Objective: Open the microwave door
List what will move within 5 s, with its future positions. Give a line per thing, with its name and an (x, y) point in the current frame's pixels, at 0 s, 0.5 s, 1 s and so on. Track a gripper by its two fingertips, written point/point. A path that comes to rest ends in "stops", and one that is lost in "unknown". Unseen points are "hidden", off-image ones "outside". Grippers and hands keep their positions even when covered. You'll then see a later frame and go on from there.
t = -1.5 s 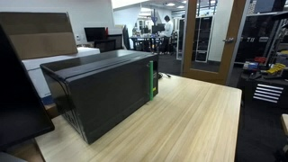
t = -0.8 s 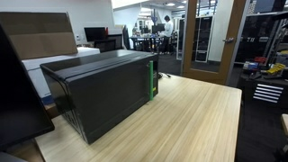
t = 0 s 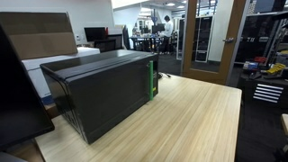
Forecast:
black two-finger robot gripper: outside outside outside (174, 58)/(188, 50) (169, 65)/(182, 56) (163, 71)/(176, 62) (159, 75)/(171, 67) (156, 80)/(166, 73) (155, 80)/(158, 76) (145, 91)/(149, 84) (144, 88)/(148, 82)

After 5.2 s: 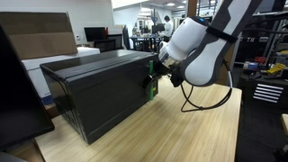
black microwave door with green handle: (114, 94) (114, 94) (114, 94) (114, 95) (115, 98) (117, 101) (114, 103) (109, 105) (109, 104) stops
black two-finger robot gripper: (144, 87)/(148, 81) (147, 91)/(150, 84) (149, 91)/(151, 87) (151, 92)/(153, 89) (158, 96)/(161, 94) (165, 101)/(168, 99) (166, 108)/(170, 108) (164, 116)/(168, 119) (158, 145)/(172, 144) (128, 125)/(150, 119) (116, 72)/(149, 59)

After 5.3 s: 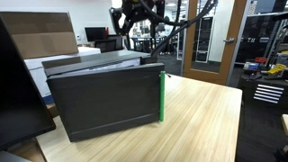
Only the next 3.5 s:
black microwave door with green handle: (109, 102) (109, 102) (108, 111) (108, 119) (101, 128) (82, 131) (76, 131) (77, 131)
black two-finger robot gripper: (128, 49)/(154, 46) (146, 53)/(155, 52) (138, 68)/(144, 68) (127, 85)/(132, 85) (111, 102)/(115, 102) (109, 107)/(114, 106) (132, 97)/(136, 95) (140, 93)/(144, 91)

